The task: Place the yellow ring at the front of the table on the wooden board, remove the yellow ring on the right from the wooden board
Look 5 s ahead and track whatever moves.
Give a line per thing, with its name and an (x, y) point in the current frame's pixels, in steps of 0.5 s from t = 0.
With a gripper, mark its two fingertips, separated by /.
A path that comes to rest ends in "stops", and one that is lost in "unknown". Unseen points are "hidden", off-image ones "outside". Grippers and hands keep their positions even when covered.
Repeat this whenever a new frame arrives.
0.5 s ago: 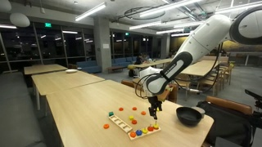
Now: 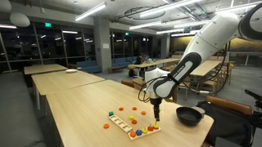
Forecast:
yellow ring: (156, 127) (156, 127) (156, 127) (156, 127) (156, 127) (156, 127) (156, 126) (156, 125) (155, 123) (155, 120) (158, 116)
gripper: (158, 112)/(158, 120) (159, 114)/(163, 122) (156, 117)/(162, 125) (154, 118)/(160, 126) (153, 121)/(159, 130) (152, 121)/(157, 130) (152, 119)/(156, 128) (152, 121)/(155, 127) (152, 122)/(154, 125) (154, 119)/(155, 123) (157, 115)/(158, 119)

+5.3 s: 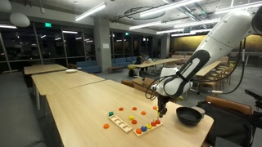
yellow ring: (160, 114) (163, 115) (164, 118) (166, 122) (167, 124) stops
gripper: (159, 113)/(161, 117) (163, 114)/(164, 118) (165, 119)/(167, 123) (166, 123)/(167, 126) (167, 120)/(169, 126) (178, 112)/(178, 118) (185, 102)/(185, 108) (197, 96)/(198, 101) (214, 93)/(213, 98) (223, 91)/(221, 96) (223, 91)/(221, 95)

